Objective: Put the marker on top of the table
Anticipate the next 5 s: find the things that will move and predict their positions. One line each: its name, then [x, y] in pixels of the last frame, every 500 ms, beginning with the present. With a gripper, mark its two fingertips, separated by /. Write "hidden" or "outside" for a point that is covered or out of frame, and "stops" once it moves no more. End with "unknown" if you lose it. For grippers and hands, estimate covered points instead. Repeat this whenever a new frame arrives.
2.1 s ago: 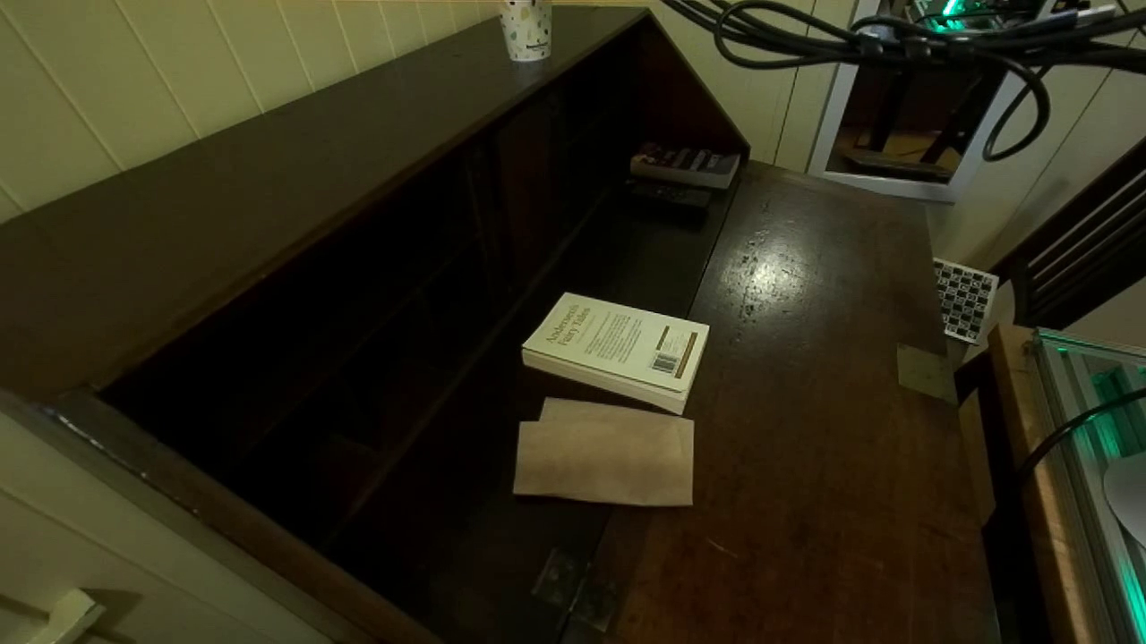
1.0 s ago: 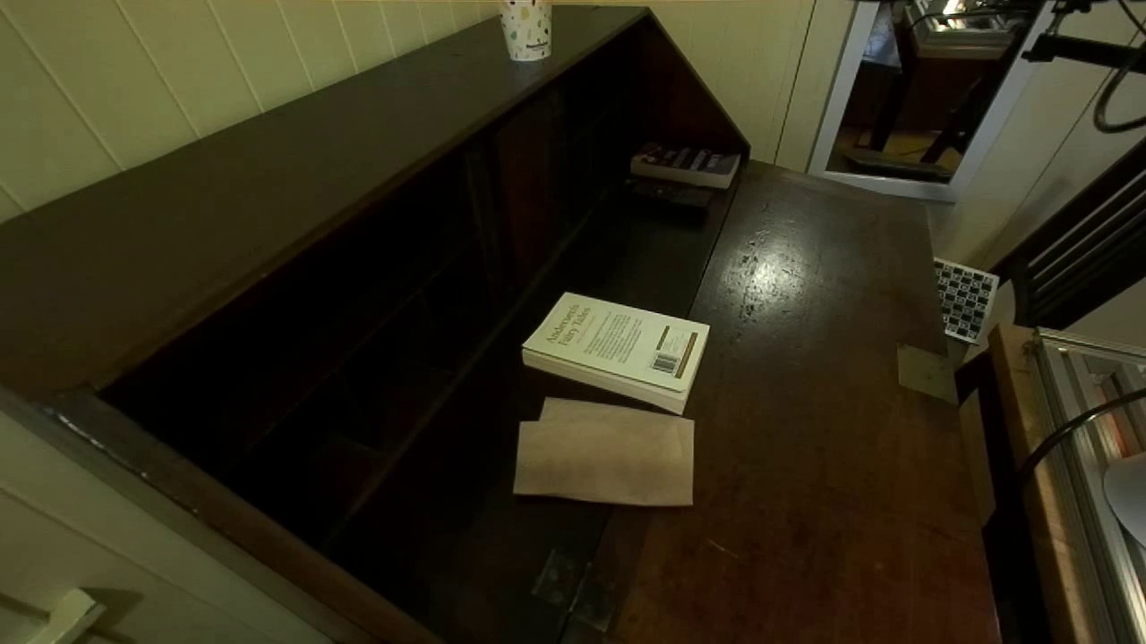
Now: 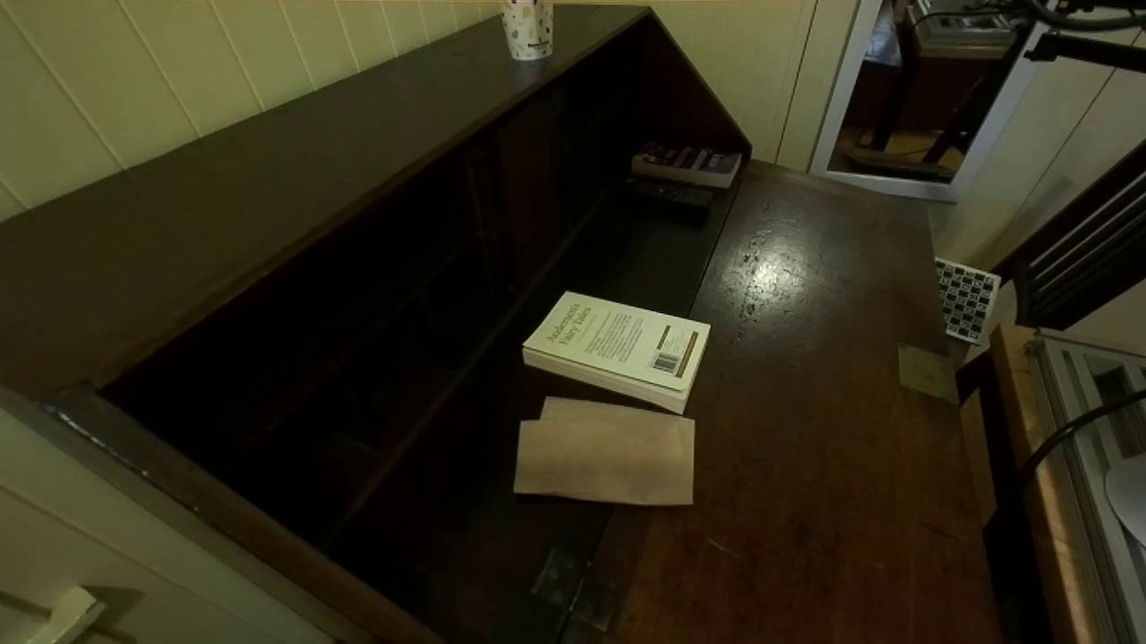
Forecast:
black and gray marker: hidden hidden [610, 59] [624, 105] [643, 152] [650, 173] [655, 194] [655, 205] [639, 219] [619, 233] [612, 238]
black robot gripper: outside outside outside [592, 65]/[601, 60] [611, 122]/[620, 116] [620, 149]/[628, 144] [628, 176]/[636, 171] [628, 189]/[636, 184] [626, 195]/[638, 181] [624, 200]/[640, 175] [621, 182]/[639, 155]

